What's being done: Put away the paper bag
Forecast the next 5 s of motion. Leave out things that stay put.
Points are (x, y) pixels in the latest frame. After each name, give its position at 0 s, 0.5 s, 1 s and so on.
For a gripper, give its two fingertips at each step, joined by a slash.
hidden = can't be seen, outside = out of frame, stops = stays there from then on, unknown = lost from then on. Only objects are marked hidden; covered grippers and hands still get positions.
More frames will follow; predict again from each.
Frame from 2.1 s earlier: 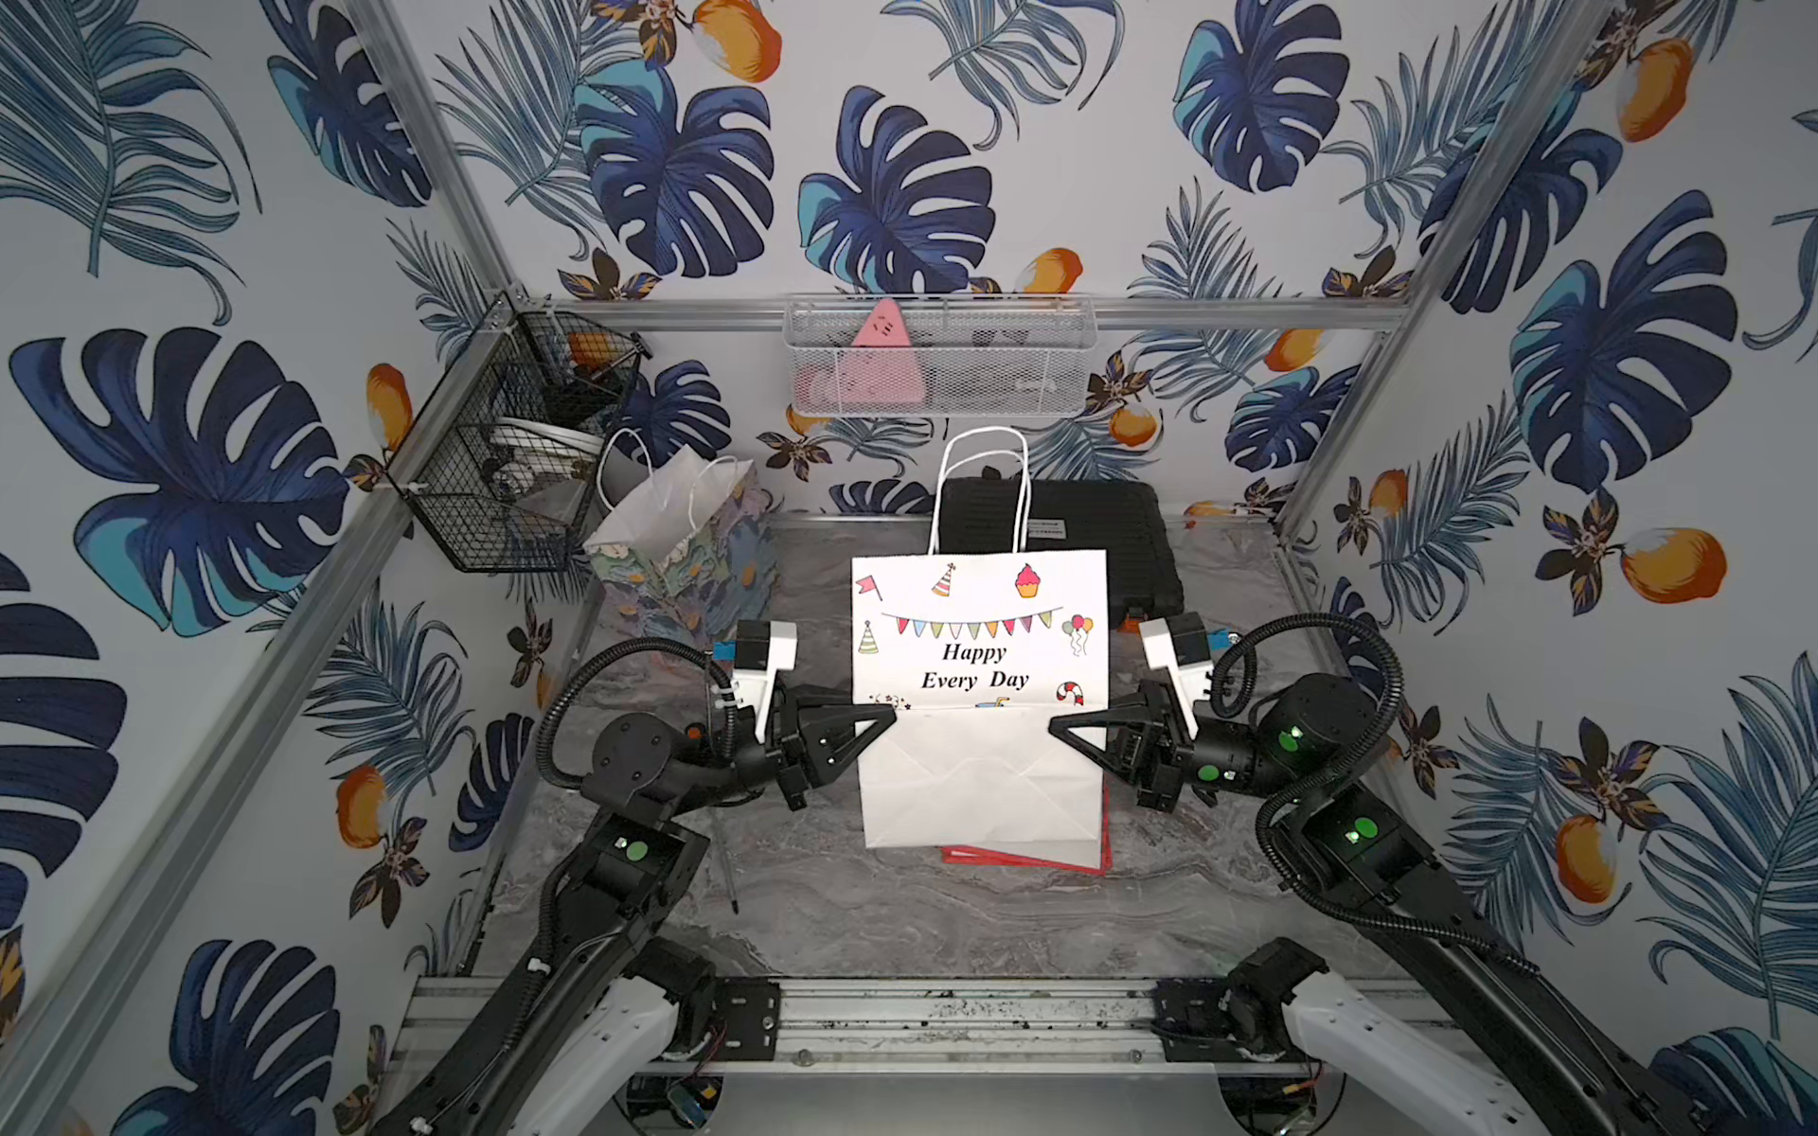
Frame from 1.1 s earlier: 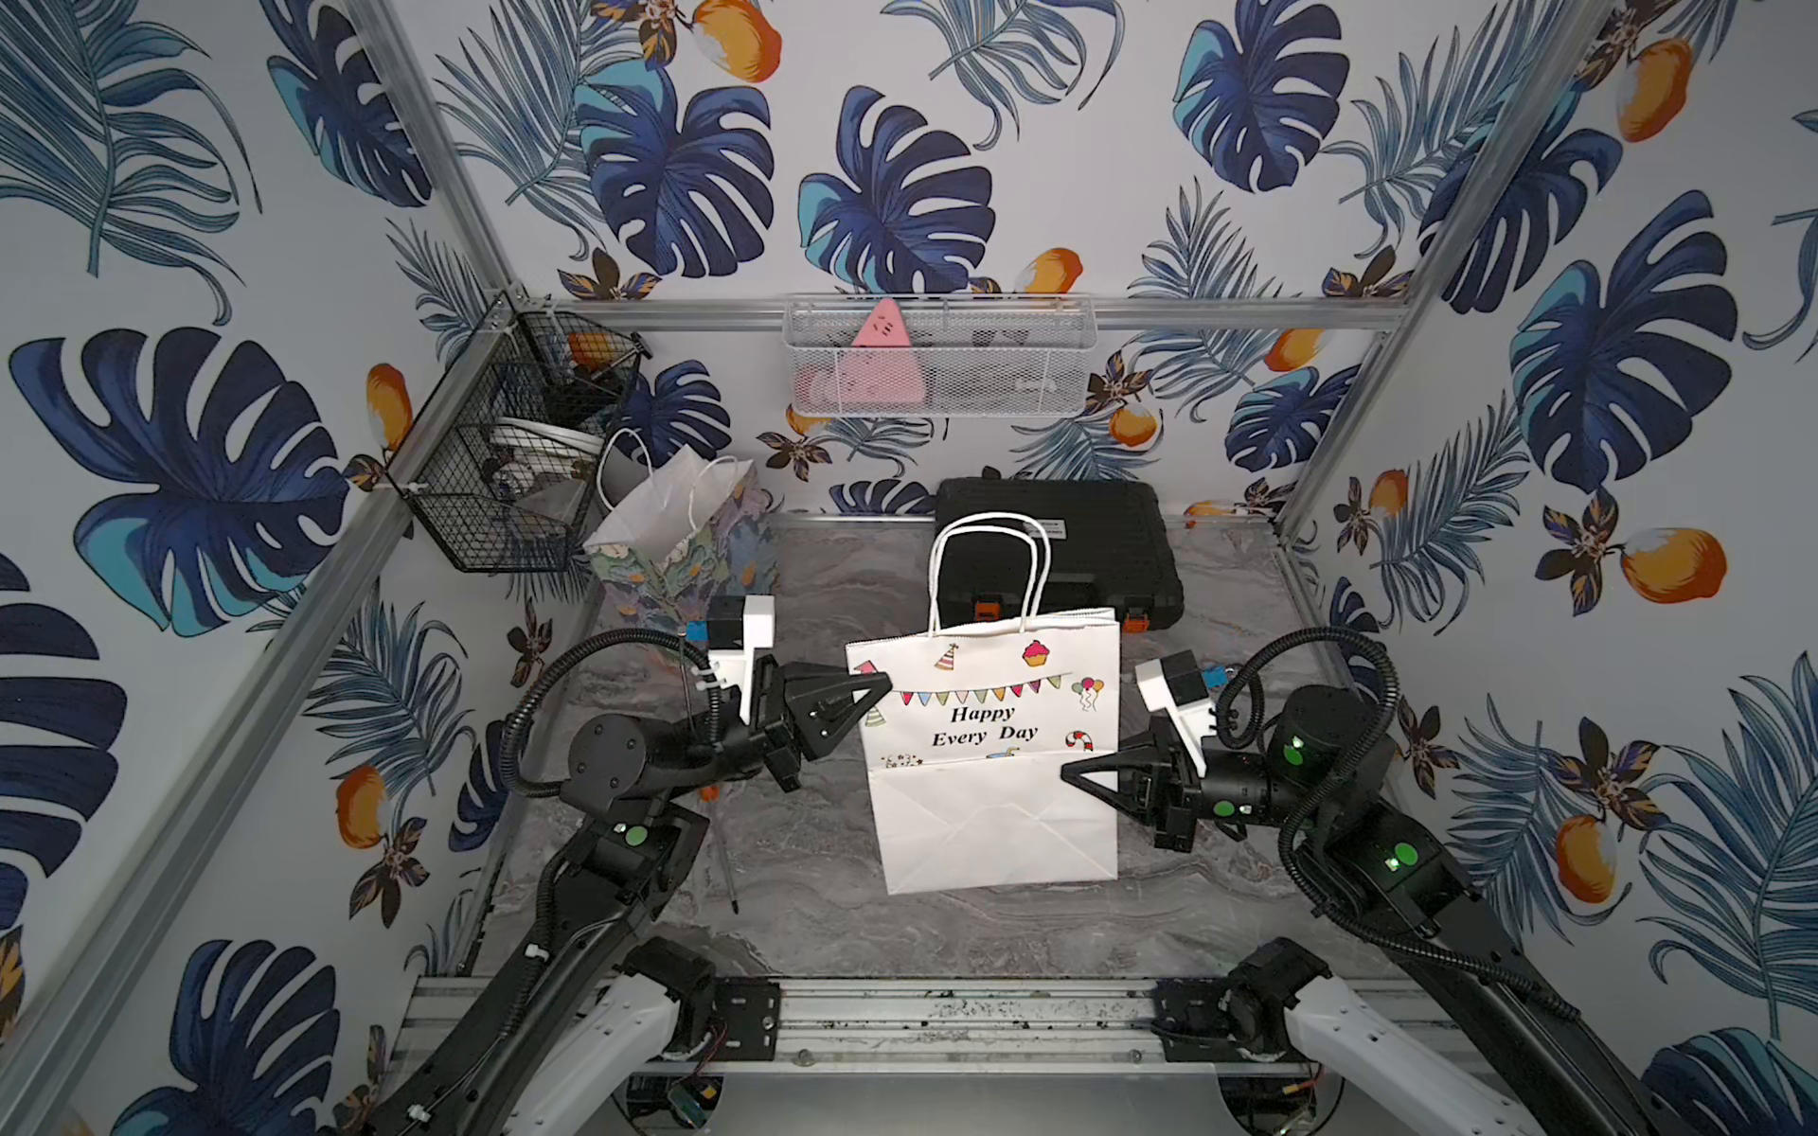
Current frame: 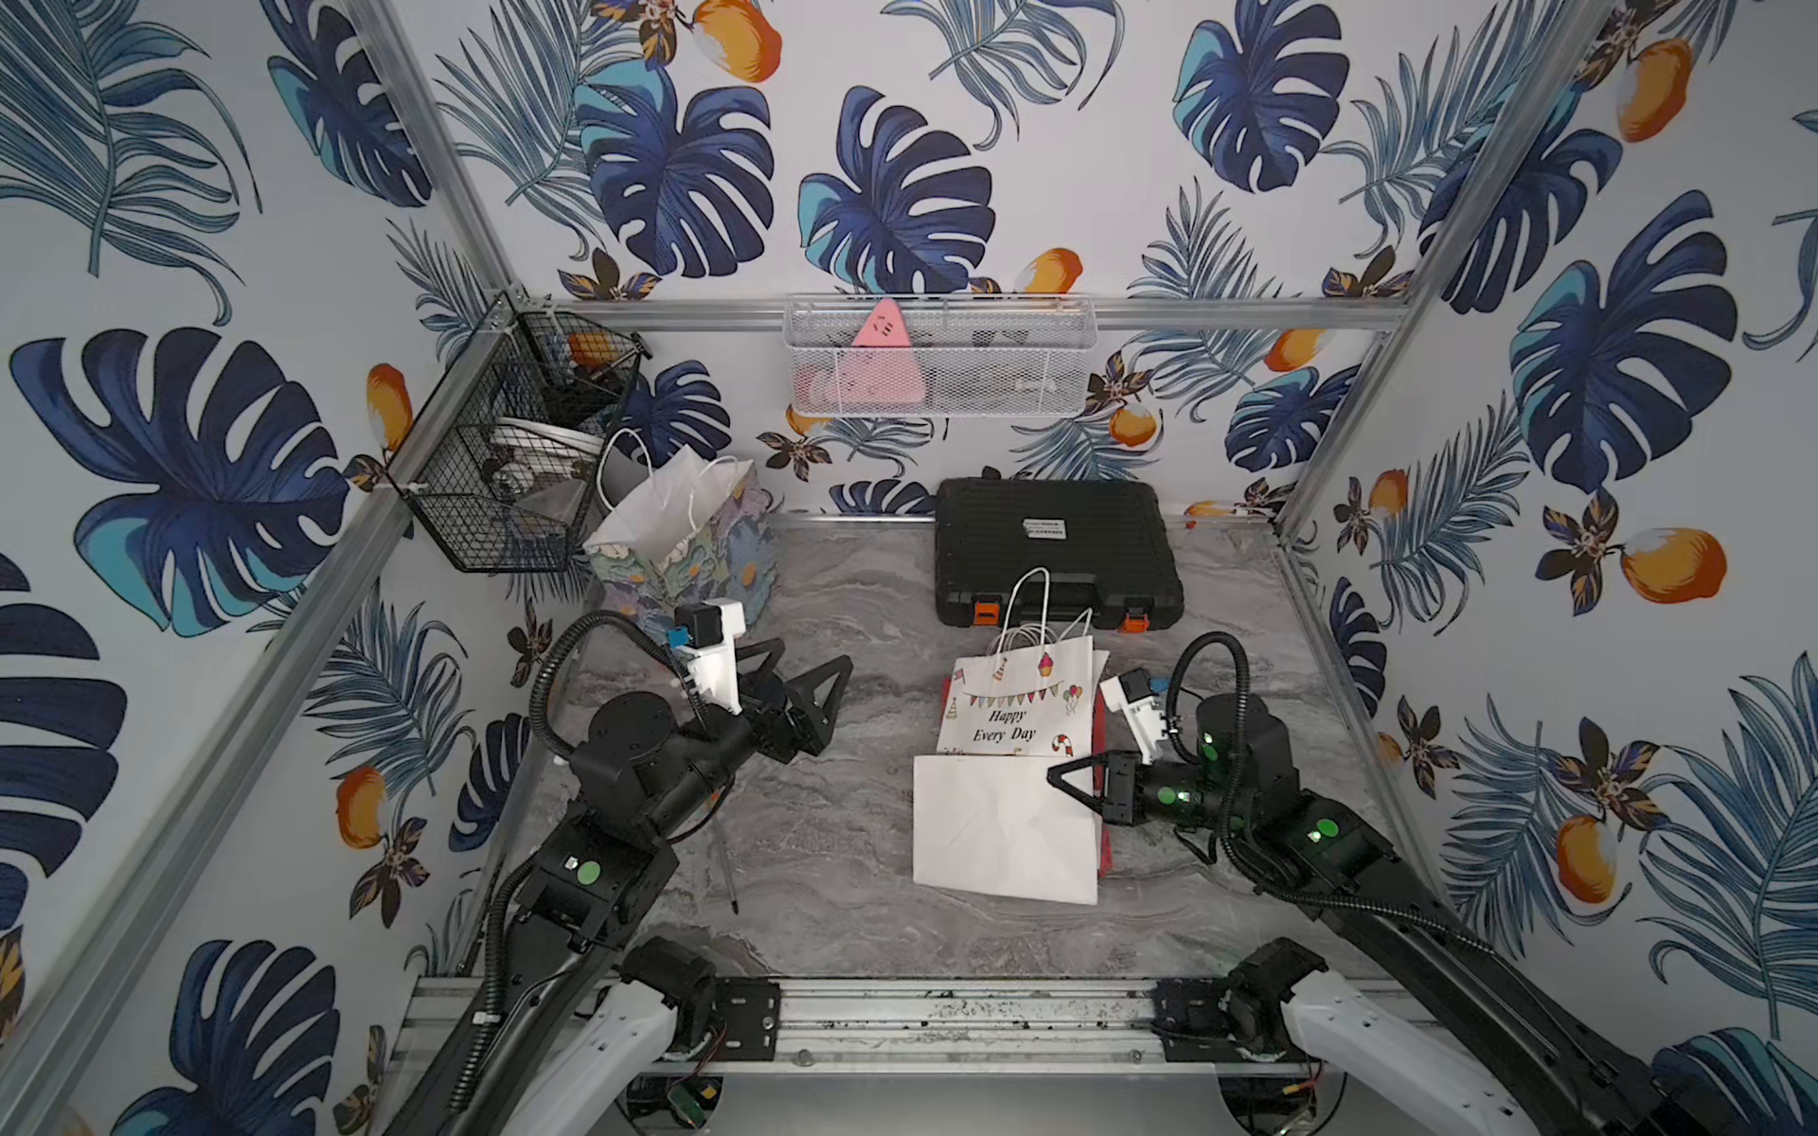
colourful floral paper bag: (685, 557) (685, 557) (685, 557) (685, 557) (685, 557) (685, 557) (685, 557) (685, 557) (686, 558) (690, 562) (765, 578)
robot's left gripper: (784, 643)/(849, 662) (773, 662)/(840, 674) (774, 671)/(841, 681) (776, 677)/(843, 686) (768, 671)/(837, 676) (714, 622)/(799, 615) (739, 500)/(816, 534) (666, 505)/(744, 530) (687, 504)/(736, 515) (724, 510)/(725, 510) (793, 505)/(795, 506)
robot's right gripper: (1050, 774)/(1051, 774) (1065, 733)/(1066, 733) (1082, 759)/(1086, 760) (1077, 760)/(1095, 764) (1063, 740)/(1123, 751) (1105, 688)/(1171, 695) (1105, 689)/(1171, 696) (1116, 690)/(1185, 697) stops

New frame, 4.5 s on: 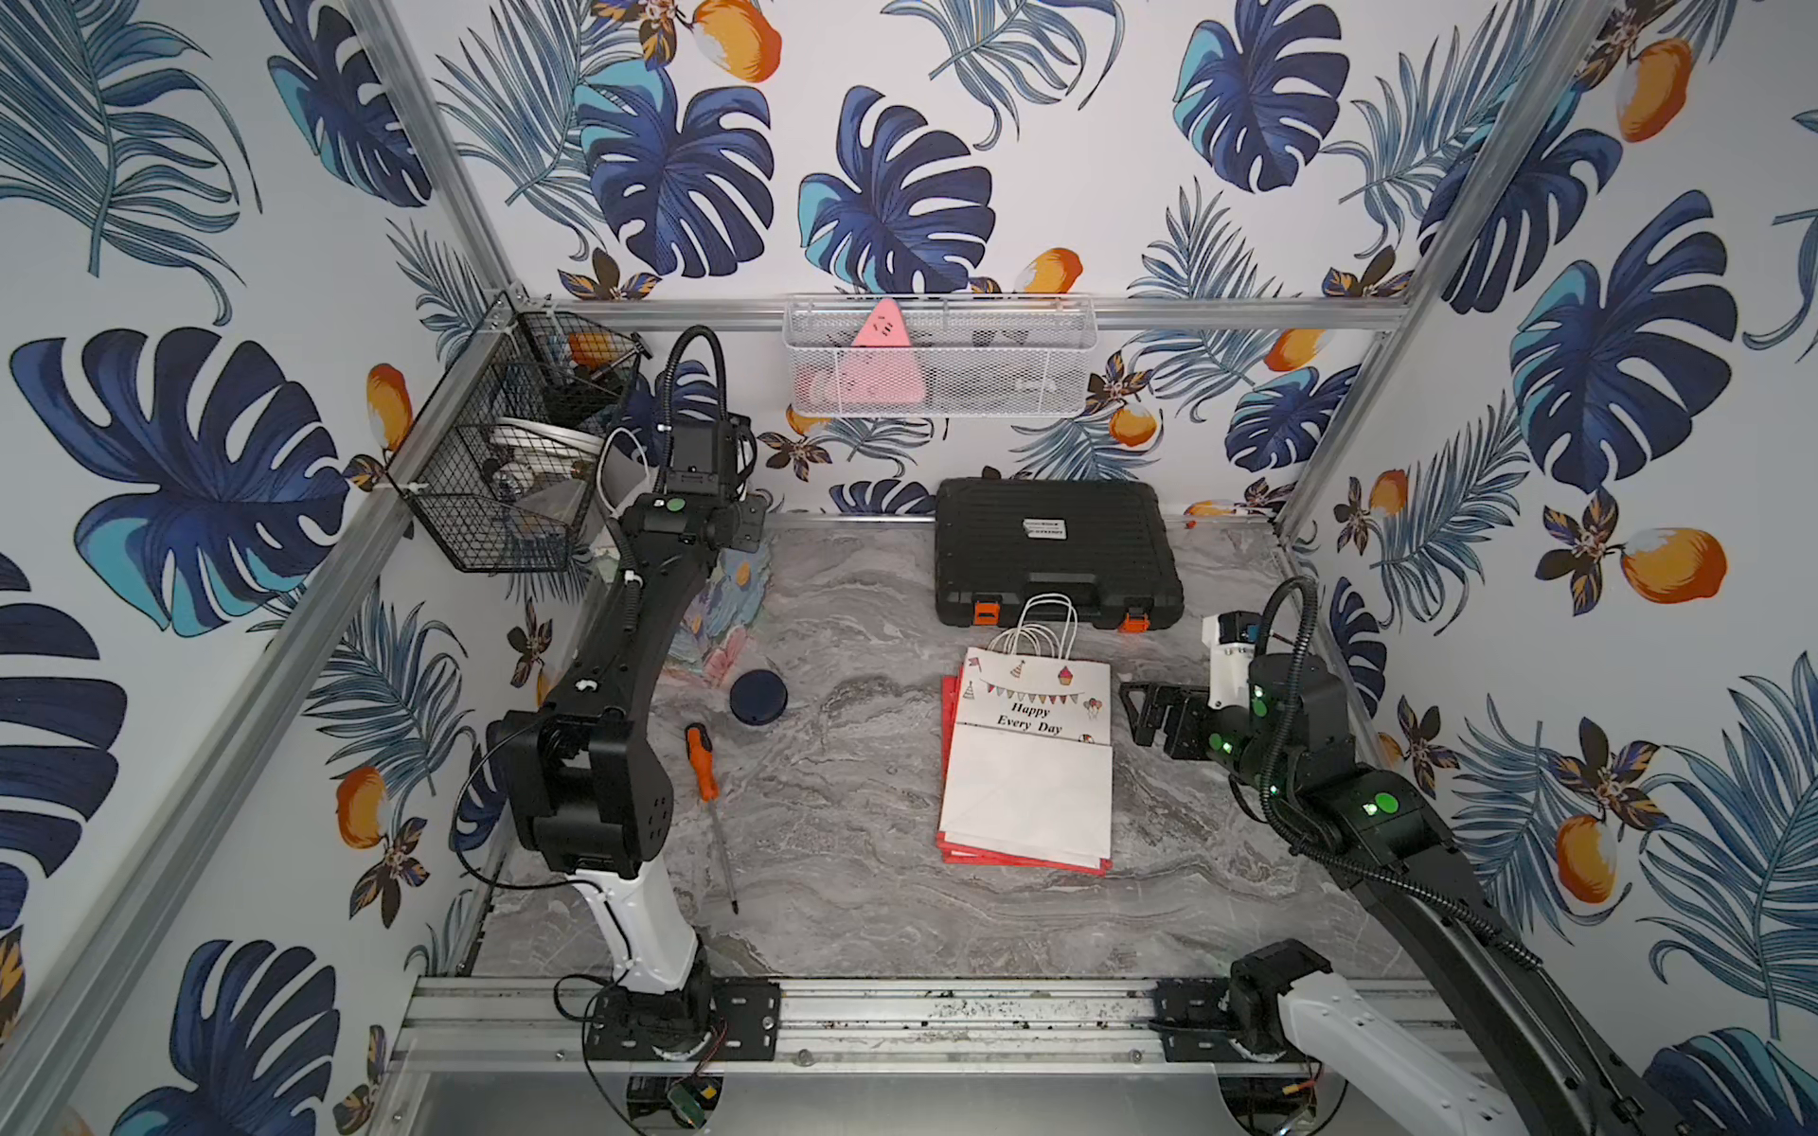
colourful floral paper bag: (690, 562) (773, 583) (864, 661) (848, 717) (844, 724) (846, 714) (842, 715) (816, 716) (862, 707) (943, 731) (970, 757)
robot's left gripper: (725, 510)/(727, 511) (800, 508)/(802, 509) (859, 607)/(860, 609) (858, 715)/(859, 717) (850, 727)/(857, 775) (766, 648)/(830, 725) (674, 734)/(762, 734) (712, 743)/(787, 740) (697, 729)/(780, 743) (820, 753)/(874, 791) (883, 786)/(925, 820)
robot's right gripper: (1124, 688)/(1194, 693) (1125, 690)/(1197, 694) (1122, 693)/(1194, 694) (1084, 732)/(1134, 708) (976, 772)/(999, 716) (922, 736)/(939, 682) (910, 712)/(919, 680) (897, 701)/(897, 700) (917, 671)/(918, 670) (1042, 740)/(1042, 739) (1048, 773)/(1063, 752)

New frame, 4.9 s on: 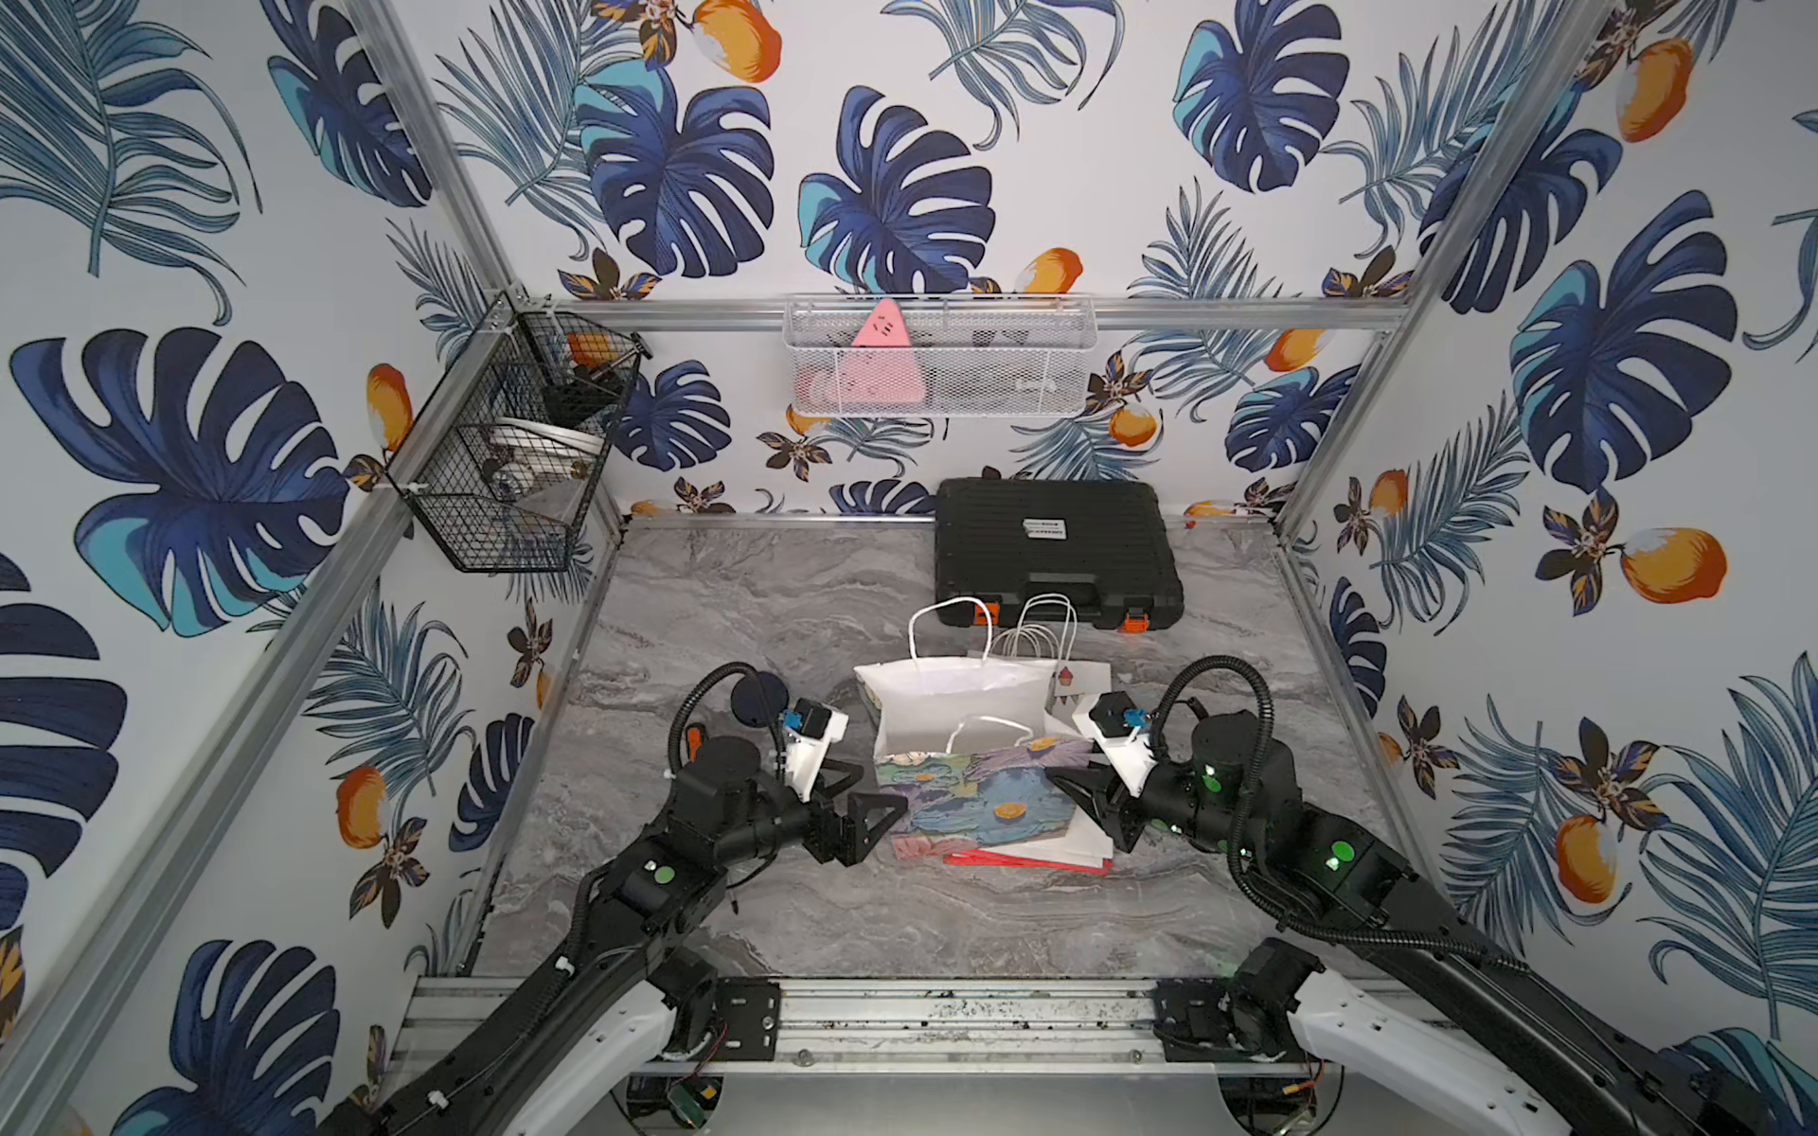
colourful floral paper bag: (972, 755) (966, 761) (968, 761) (982, 788) (990, 797) (996, 795) (996, 795) (984, 801) (970, 807) (980, 795) (979, 780)
robot's left gripper: (863, 773)/(905, 805) (864, 807)/(919, 840) (871, 824)/(922, 851) (918, 819)/(941, 842) (930, 788)/(946, 813) (939, 791)/(944, 800) (928, 793)/(935, 803) (911, 763)/(931, 793) (907, 772)/(920, 791) stops
robot's right gripper: (1047, 771)/(1060, 752) (1054, 786)/(1066, 771) (1046, 788)/(1055, 774) (1040, 794)/(1049, 778) (1044, 796)/(1053, 780) (1055, 806)/(1079, 770) (1063, 793)/(1086, 760) (1048, 791)/(1051, 785) (1038, 810)/(1049, 775) (1049, 793)/(1092, 716) (1055, 740)/(1086, 670)

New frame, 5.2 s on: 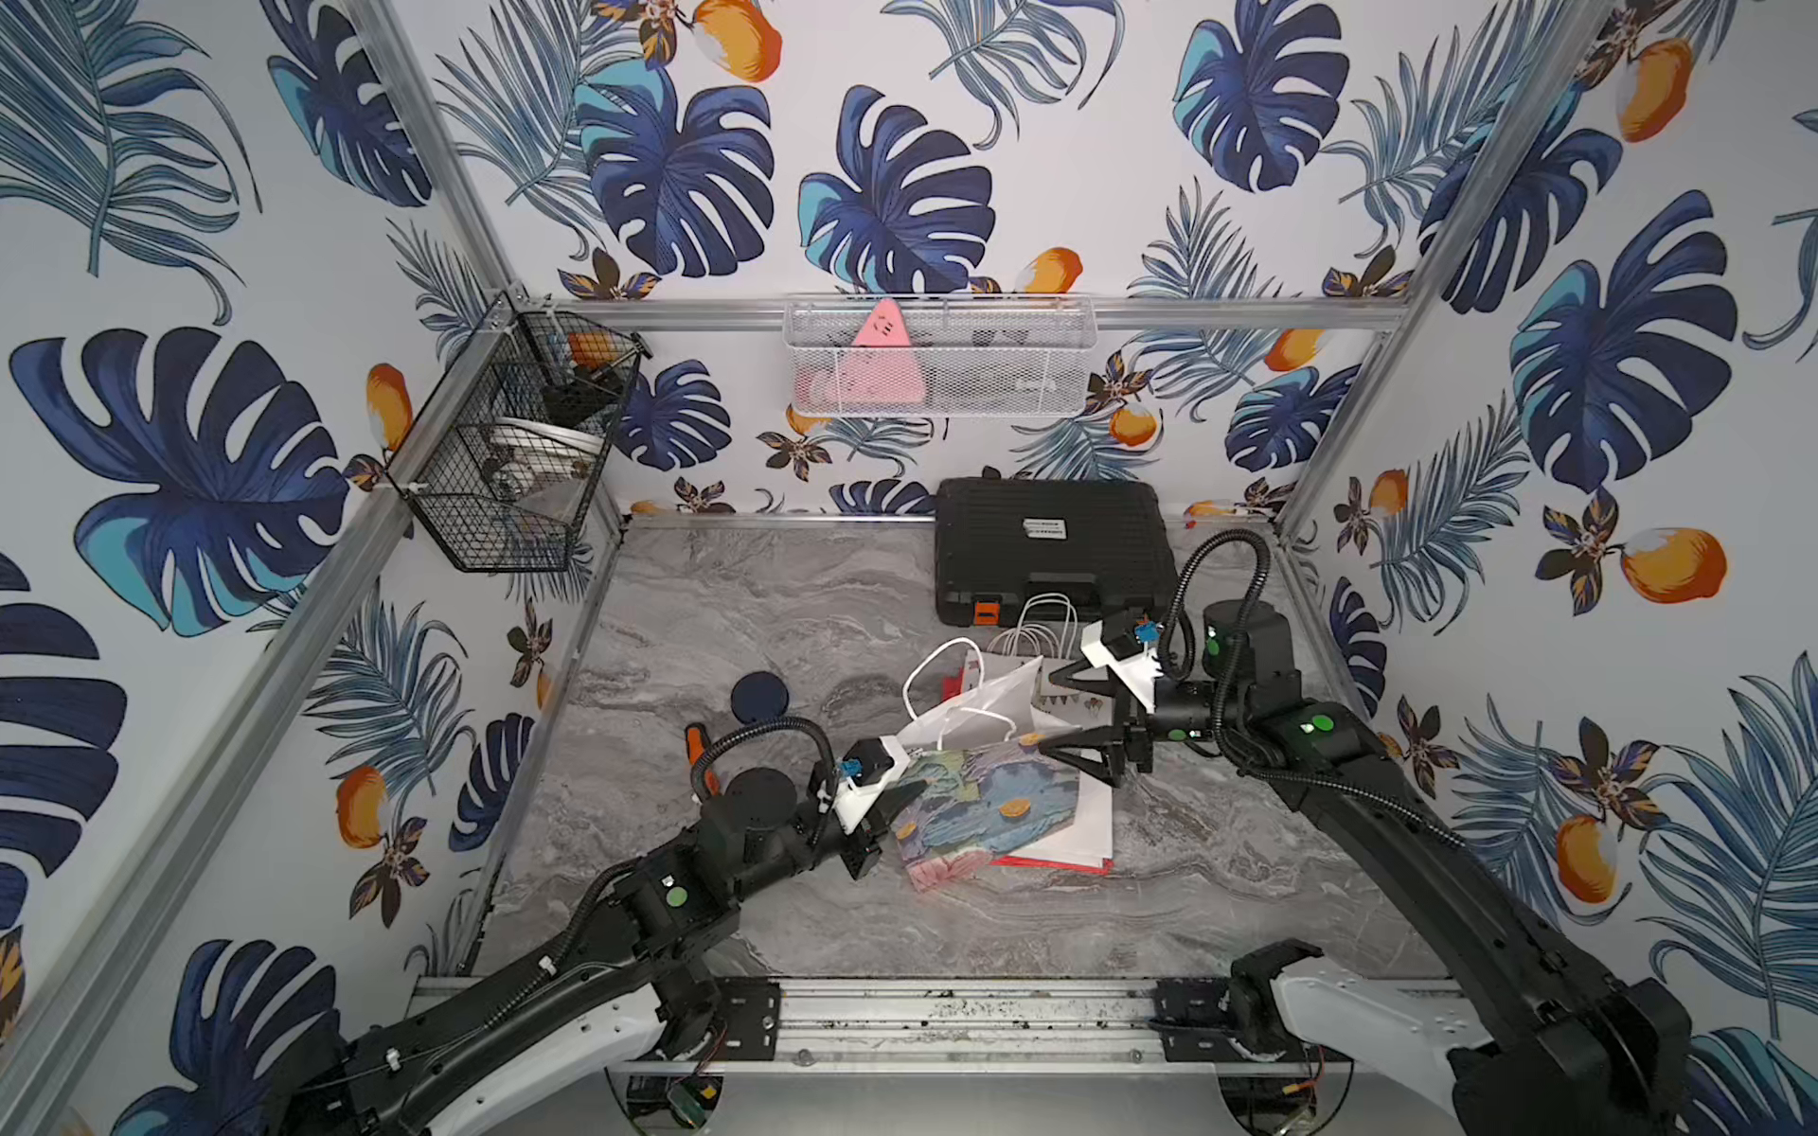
colourful floral paper bag: (974, 775) (973, 770) (970, 772) (967, 774) (963, 772) (961, 772) (960, 771) (959, 759) (967, 727) (982, 710) (990, 717)
robot's left gripper: (917, 775)/(924, 786) (908, 766)/(918, 780) (901, 761)/(913, 777) (864, 740)/(901, 782) (819, 726)/(881, 785) (855, 699)/(901, 761) (890, 732)/(904, 759) (897, 743)/(898, 745) (895, 713)/(896, 715) stops
robot's right gripper: (1041, 744)/(1052, 679) (1050, 759)/(1055, 720) (1052, 755)/(1053, 745) (1052, 759)/(1052, 757) (1049, 760)/(1049, 759) (1049, 762)/(1049, 760) (1043, 746)/(1043, 745) (1036, 737)/(1038, 727) (1083, 790)/(1102, 733) (1113, 833)/(1136, 770) (1122, 810)/(1146, 752)

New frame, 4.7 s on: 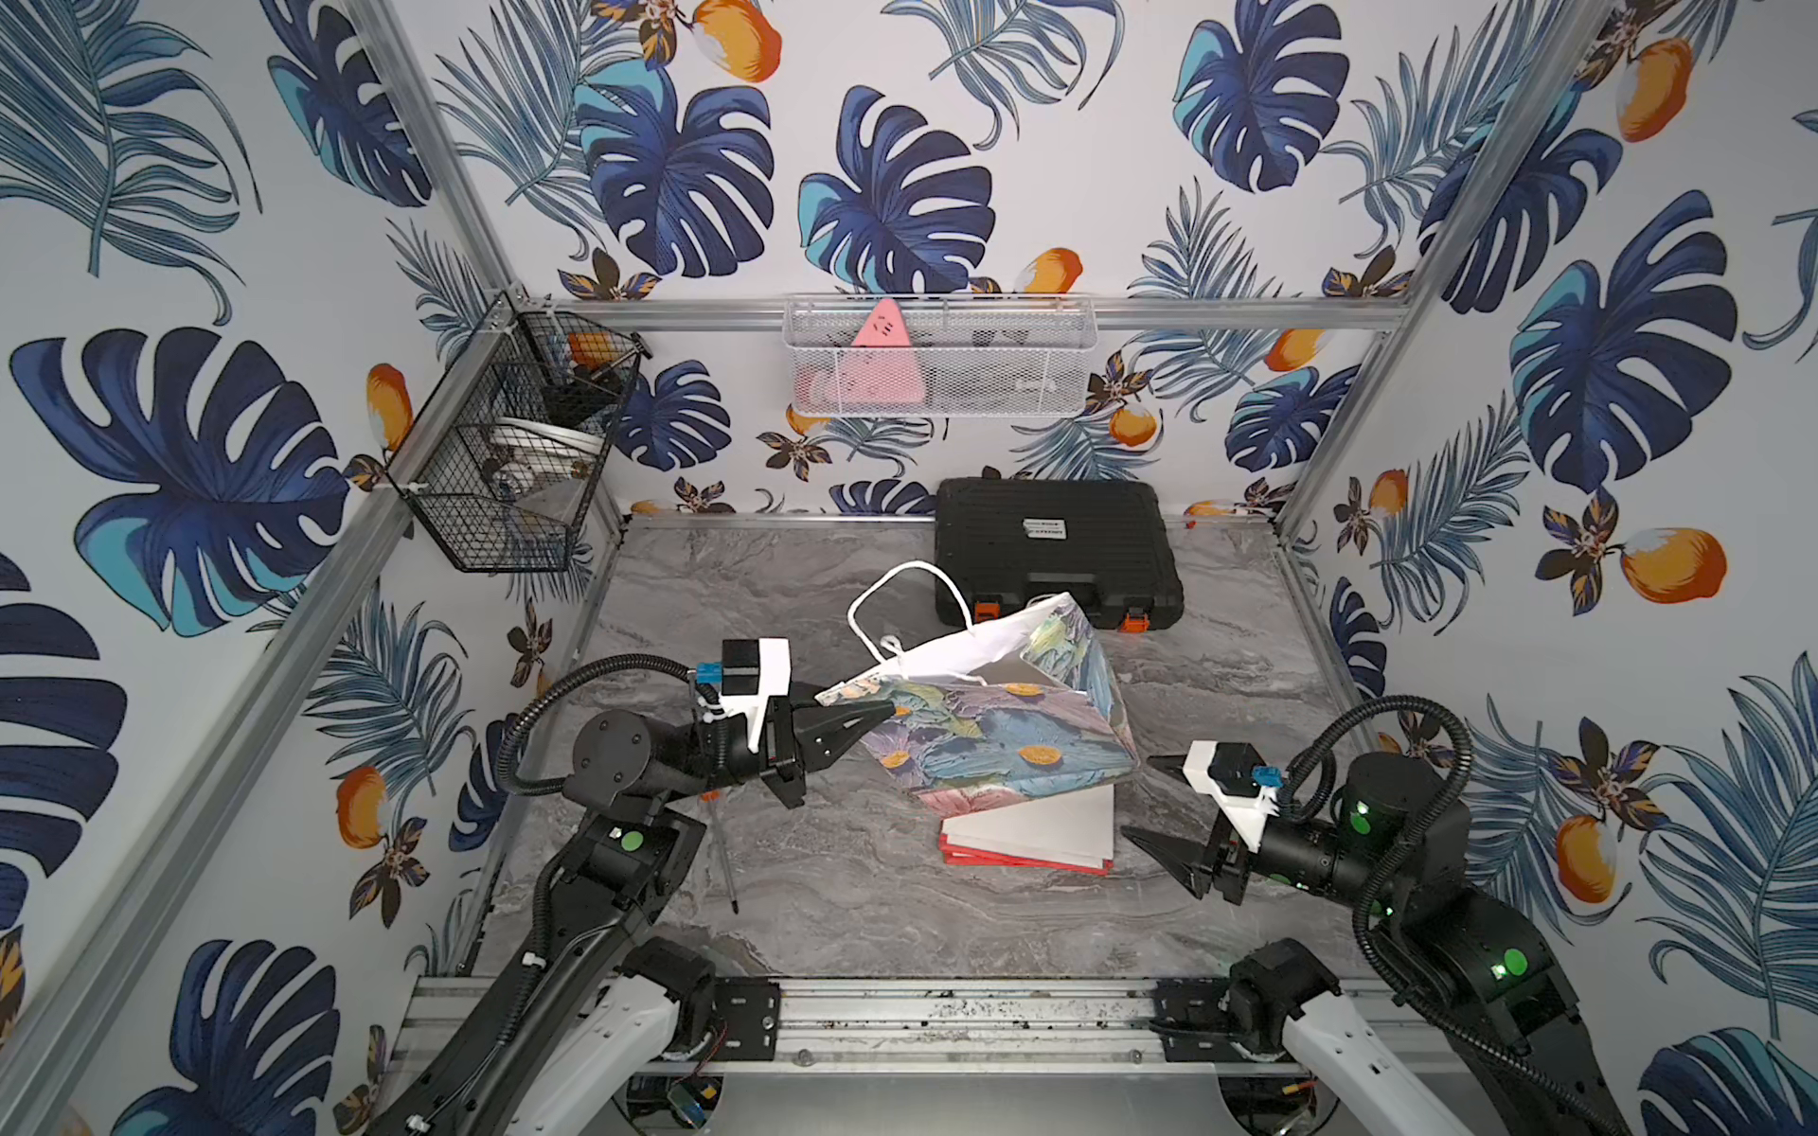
colourful floral paper bag: (988, 710) (991, 721) (982, 757) (976, 793) (975, 817) (977, 817) (977, 809) (977, 800) (980, 794) (983, 774) (978, 753)
robot's left gripper: (890, 701)/(890, 704) (893, 709)/(894, 713) (895, 707)/(896, 711) (898, 769)/(898, 772) (902, 774)/(903, 776) (896, 751)/(899, 770) (896, 756)/(897, 759) (895, 761)/(896, 764) (898, 740)/(898, 742) (893, 722)/(893, 725) (890, 716)/(890, 718)
robot's right gripper: (1122, 827)/(1148, 764) (1102, 805)/(1117, 754) (1107, 826)/(1123, 747) (1081, 812)/(1092, 740) (1066, 819)/(1060, 747) (1031, 773)/(1030, 770) (1037, 766)/(1038, 744) (1040, 750)/(1041, 741) (1048, 795)/(1048, 792) (1052, 808)/(1052, 803) (1078, 843)/(1085, 780)

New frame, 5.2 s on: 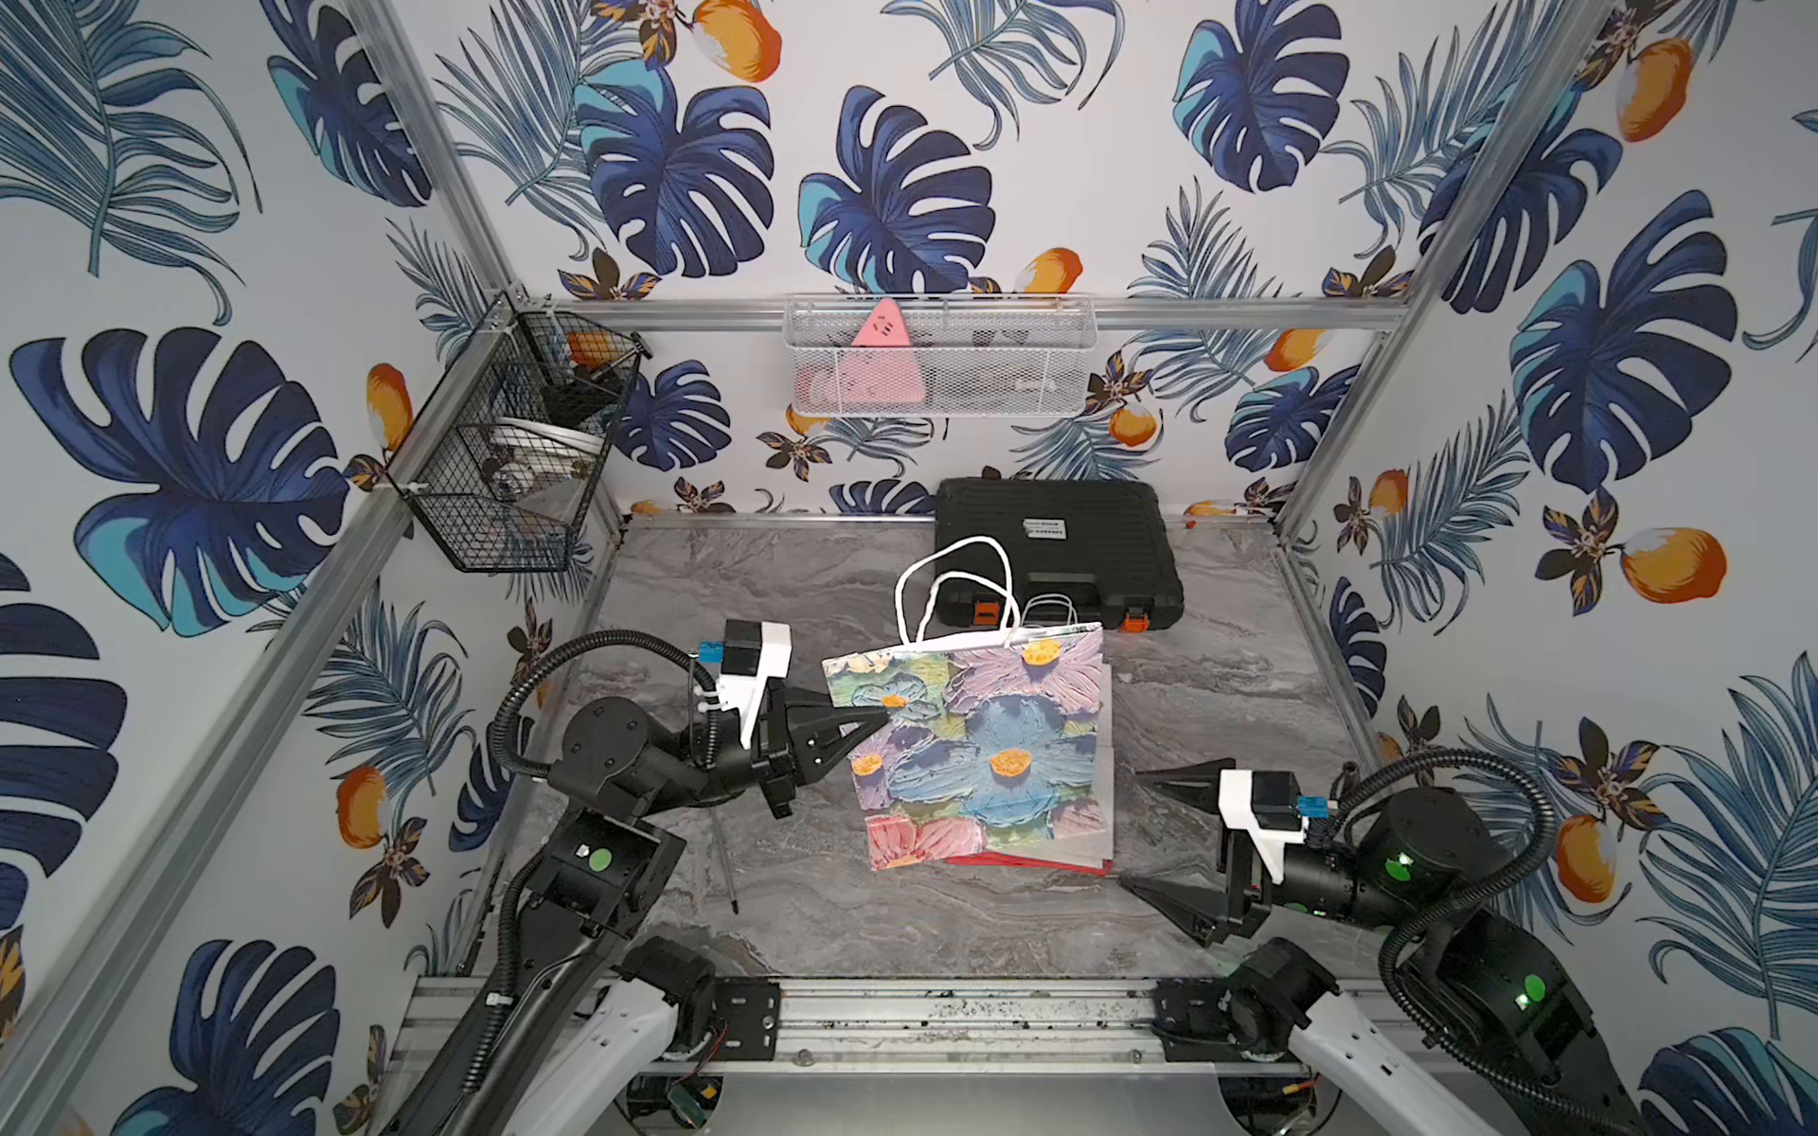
colourful floral paper bag: (974, 747) (975, 733) (982, 724) (986, 715) (988, 693) (983, 682) (988, 710) (986, 738) (988, 758) (998, 720) (1000, 682)
robot's left gripper: (885, 710)/(885, 713) (887, 713)/(887, 716) (893, 716)/(893, 719) (834, 661)/(881, 711) (878, 740)/(894, 794) (892, 732)/(892, 733) (893, 714)/(893, 715) (892, 693)/(892, 695) (881, 662)/(882, 666) (869, 693)/(893, 752) (888, 732)/(895, 766)
robot's right gripper: (1118, 871)/(1134, 777) (1069, 842)/(1091, 764) (1039, 798)/(1039, 778) (1054, 765)/(1054, 762) (1050, 747)/(1050, 745) (1027, 754)/(1027, 752) (1035, 785)/(1035, 783) (1038, 805)/(1038, 803) (1042, 818)/(1042, 816) (1058, 779)/(1059, 778) (1044, 760)/(1044, 758)

